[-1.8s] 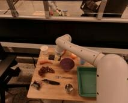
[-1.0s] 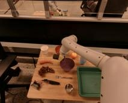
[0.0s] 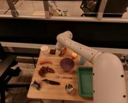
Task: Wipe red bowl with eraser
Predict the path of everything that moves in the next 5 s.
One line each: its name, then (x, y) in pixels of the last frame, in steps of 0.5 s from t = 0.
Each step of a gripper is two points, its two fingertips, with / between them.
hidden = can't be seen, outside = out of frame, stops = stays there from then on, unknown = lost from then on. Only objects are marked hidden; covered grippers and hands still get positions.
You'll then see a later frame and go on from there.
black eraser: (56, 53) (59, 51) (60, 50) (61, 49) (62, 49) (63, 49) (63, 49) (62, 48) (60, 46) (60, 48) (60, 49)
robot's right gripper: (56, 51)/(56, 50) (60, 50)/(60, 49) (61, 50)/(61, 49) (61, 48)/(61, 47) (63, 48)/(63, 47) (64, 48)/(64, 48) (64, 48)/(64, 47) (63, 46)/(63, 45) (60, 45)/(60, 44) (59, 45)/(60, 44) (60, 48)/(60, 46)

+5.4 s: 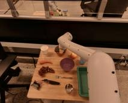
black eraser: (60, 51) (63, 51) (65, 51) (65, 49) (63, 47) (62, 47) (61, 47) (60, 50) (62, 51) (64, 51) (65, 49)
red bowl: (61, 51) (61, 51) (61, 51) (61, 51) (61, 51) (61, 51) (61, 51) (61, 51) (60, 51) (59, 51) (58, 52)
robot's right gripper: (61, 49)/(61, 48) (63, 49)/(63, 48) (65, 49)/(66, 49) (65, 47)/(65, 47) (63, 45)/(63, 44) (62, 45)/(63, 44) (61, 46)/(61, 45) (61, 48)/(61, 47) (62, 50)/(62, 49) (65, 50)/(65, 49) (66, 48)/(66, 47)

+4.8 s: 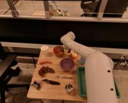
black eraser: (65, 50) (64, 48) (60, 47) (59, 48) (58, 50) (58, 51) (60, 51) (59, 48) (58, 48) (57, 48) (56, 48)
robot's right gripper: (66, 49)/(66, 48) (64, 46)/(64, 46) (61, 46)/(61, 45) (59, 46)/(59, 46) (58, 48)/(58, 47) (58, 50)/(58, 49) (61, 49)/(61, 48) (60, 47)/(60, 45) (59, 47)/(59, 46) (57, 47)/(57, 46) (56, 50)/(57, 43)

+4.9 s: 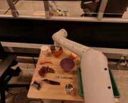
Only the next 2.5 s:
black eraser: (56, 48) (56, 47) (57, 50) (58, 51) stops
robot's right gripper: (56, 49)/(56, 44) (56, 52)/(57, 41) (56, 52)/(57, 41) (56, 52)/(56, 41) (57, 52)/(58, 41) (58, 51)/(59, 40)

